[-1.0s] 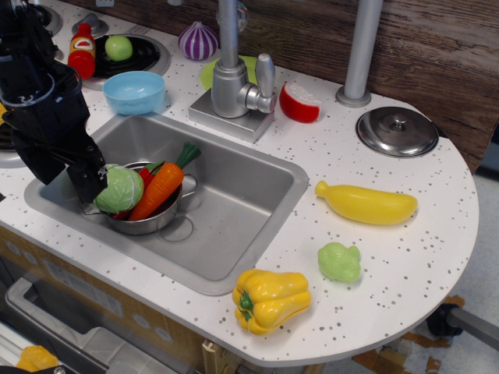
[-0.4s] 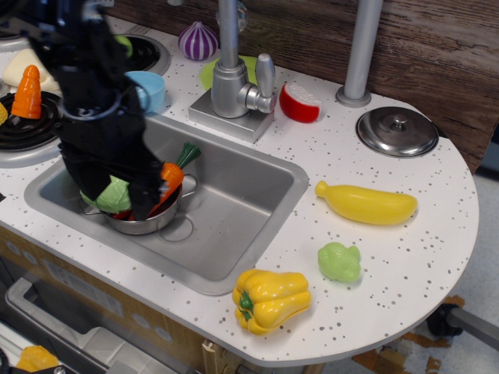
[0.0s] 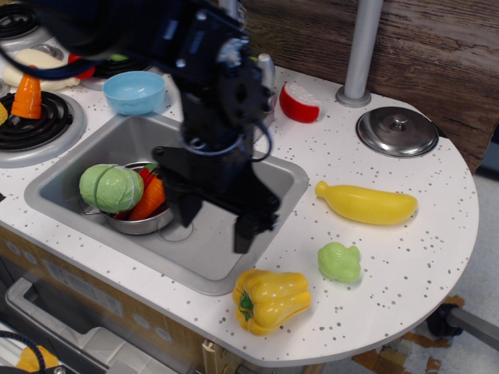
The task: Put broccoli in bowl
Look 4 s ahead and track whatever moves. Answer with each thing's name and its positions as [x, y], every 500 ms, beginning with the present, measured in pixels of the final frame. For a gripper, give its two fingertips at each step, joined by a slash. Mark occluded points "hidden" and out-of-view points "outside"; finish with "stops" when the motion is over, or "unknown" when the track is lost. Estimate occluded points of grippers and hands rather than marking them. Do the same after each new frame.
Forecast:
light green toy broccoli: [340, 262] [340, 262] [340, 262] [327, 252] [330, 259] [257, 191] [184, 123] [144, 80] [121, 76]
black robot gripper: [186, 225]/[241, 252] [264, 238]/[323, 263] [312, 248]/[372, 269] [294, 264]/[349, 284] [303, 265]/[351, 280] [232, 196]/[277, 212] [161, 128]/[203, 145] [125, 85]/[161, 100] [100, 58]/[139, 75]

